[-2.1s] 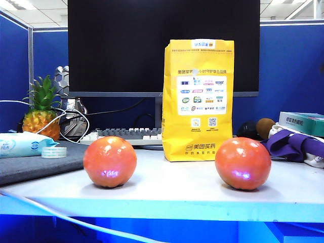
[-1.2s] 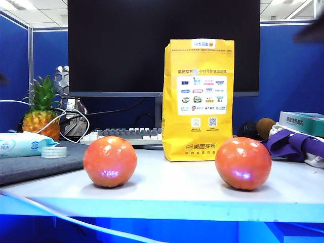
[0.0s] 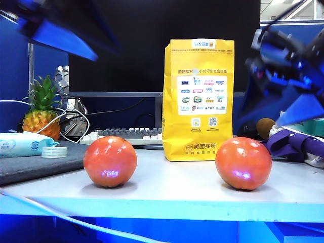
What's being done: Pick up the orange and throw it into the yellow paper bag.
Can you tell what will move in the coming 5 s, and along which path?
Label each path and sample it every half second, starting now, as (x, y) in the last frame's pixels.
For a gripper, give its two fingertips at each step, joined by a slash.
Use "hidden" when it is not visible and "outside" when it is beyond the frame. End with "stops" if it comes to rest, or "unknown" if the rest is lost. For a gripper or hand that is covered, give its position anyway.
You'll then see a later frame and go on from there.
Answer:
round red-orange fruit: (243, 164) (246, 161) (236, 157) (216, 149) (235, 149) (265, 151) (275, 152) (278, 152) stops
robot's left gripper: (93, 54)/(117, 47) (121, 76)/(148, 81) (124, 73)/(152, 76) (124, 73)/(152, 75) (123, 74)/(153, 76) (121, 78)/(152, 78) (121, 78)/(152, 78) (121, 79)/(152, 79) (123, 79)/(154, 77) (126, 82)/(157, 75) (125, 84)/(156, 78)
robot's right gripper: (240, 116)/(276, 124) (228, 144)/(263, 151) (221, 158)/(256, 165) (216, 149)/(247, 157) (204, 122)/(234, 126) (209, 136)/(237, 133) (215, 126)/(242, 122) (233, 106)/(260, 101) (260, 87)/(291, 84) (269, 129)/(298, 122) (272, 132)/(301, 128)

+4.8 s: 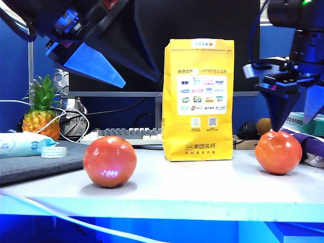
round red-orange fruit: (278, 152) (279, 153) (272, 152) (264, 128) (250, 41) (219, 3) hidden hidden hidden hidden hidden
robot's left gripper: (125, 84)/(157, 77) (125, 83)/(157, 77) (126, 82)/(158, 75) (127, 78)/(159, 72) (150, 21)/(183, 9) outside outside outside outside outside outside/(0, 2)
robot's right gripper: (275, 131)/(304, 123) (268, 142)/(298, 140) (262, 150)/(291, 148) (259, 144)/(280, 143) (250, 32)/(270, 41) outside (200, 14)/(215, 24) outside/(225, 6) outside outside (308, 32)/outside

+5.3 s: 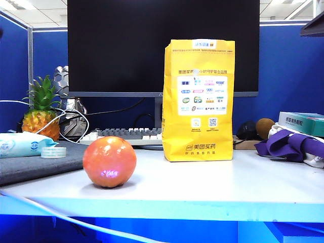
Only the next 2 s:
robot's right gripper: (308, 31)/outside (319, 32)/outside outside outside outside

